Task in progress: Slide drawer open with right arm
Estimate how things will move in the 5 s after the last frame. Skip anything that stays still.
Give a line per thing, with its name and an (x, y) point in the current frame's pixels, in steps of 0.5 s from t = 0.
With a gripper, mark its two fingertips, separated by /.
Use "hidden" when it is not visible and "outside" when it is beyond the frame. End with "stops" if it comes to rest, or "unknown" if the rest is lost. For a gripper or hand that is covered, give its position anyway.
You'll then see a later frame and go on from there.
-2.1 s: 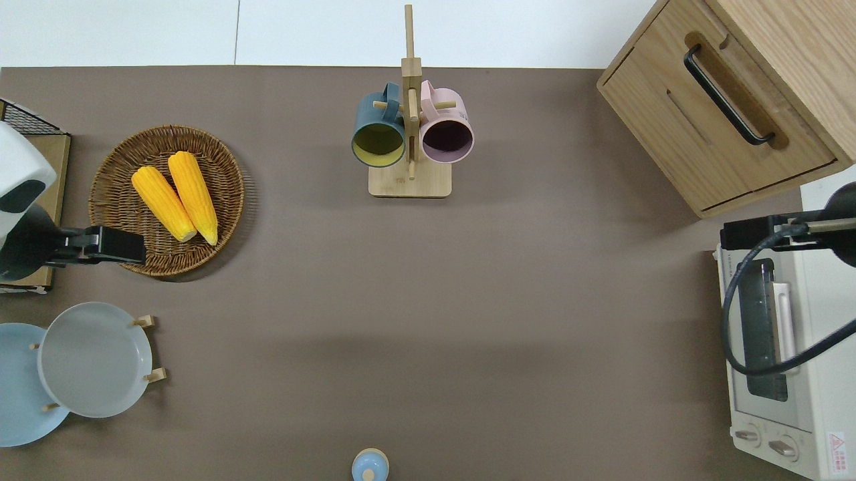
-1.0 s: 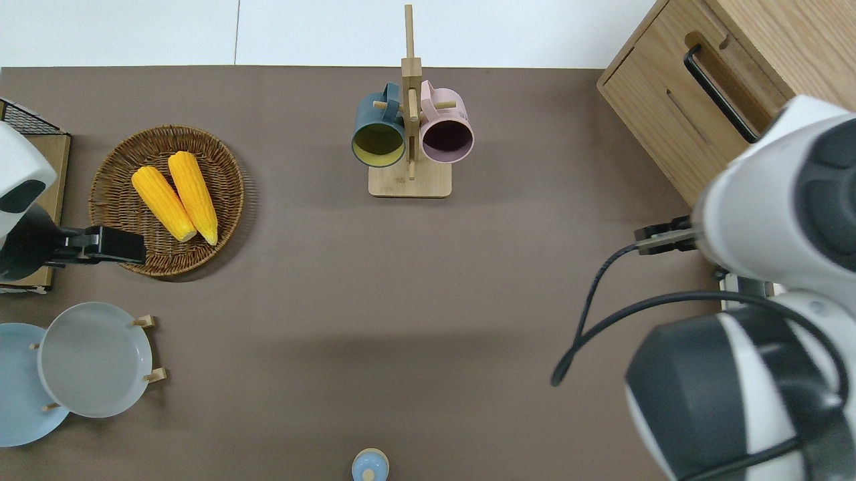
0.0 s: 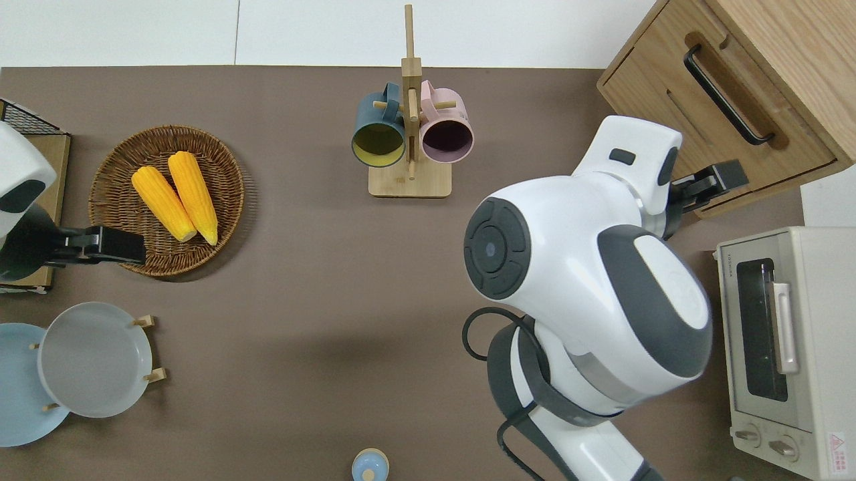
robot's right gripper: (726, 183)/(655, 213) (697, 180)/(643, 207) (682, 163)/(638, 191) (693, 153)/(652, 181) (703, 143)/(663, 170) (723, 130)/(680, 157) (742, 114)/(698, 141) (751, 108)/(708, 133) (757, 105)/(721, 124) (754, 106)/(729, 120) (746, 110)/(735, 115)

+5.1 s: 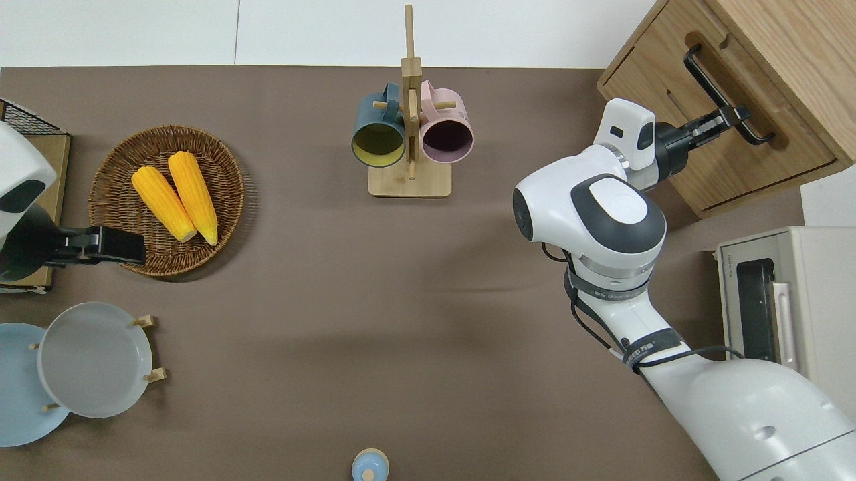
wooden drawer with black handle: (800, 49) (800, 49) (782, 61) (760, 76) (737, 92) (714, 108) (695, 121) (678, 133) (665, 141) (660, 145) (659, 146)
small green carton: hidden hidden (764, 96) (743, 110) (720, 125) (697, 141) (678, 155) (662, 166) (649, 176) (644, 179) (643, 180)
robot's right gripper: (745, 110)/(736, 115) (744, 110)/(735, 115) (728, 121)/(720, 125) (707, 136)/(699, 140) (681, 154)/(673, 158) (654, 173)/(646, 177) (631, 188)/(624, 192) (613, 201)/(605, 205) (599, 213)/(591, 216) (595, 216)/(588, 220) (598, 216)/(579, 224)

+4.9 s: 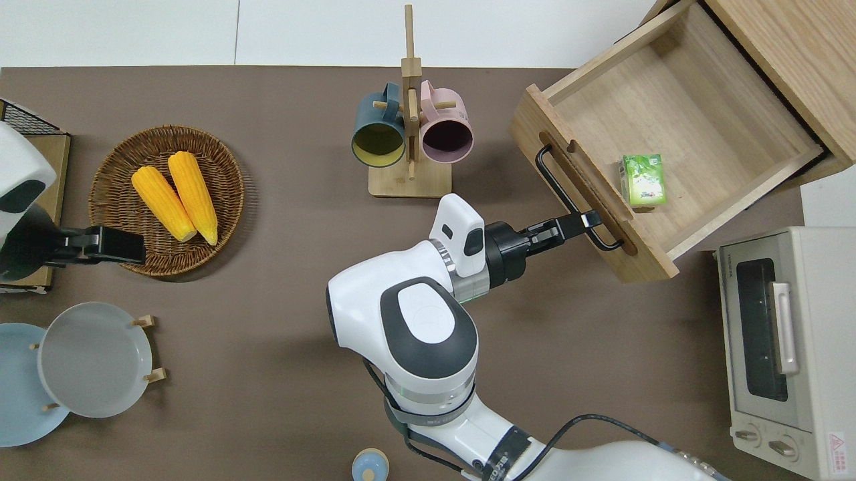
robot's right gripper: (597, 216)/(581, 222) (603, 215)/(565, 229) (595, 217)/(556, 230) (587, 232)/(538, 245) (612, 240)/(543, 250) (666, 248)/(584, 258) (730, 252)/(646, 262) (760, 256)/(683, 264) (775, 257)/(704, 264) stops

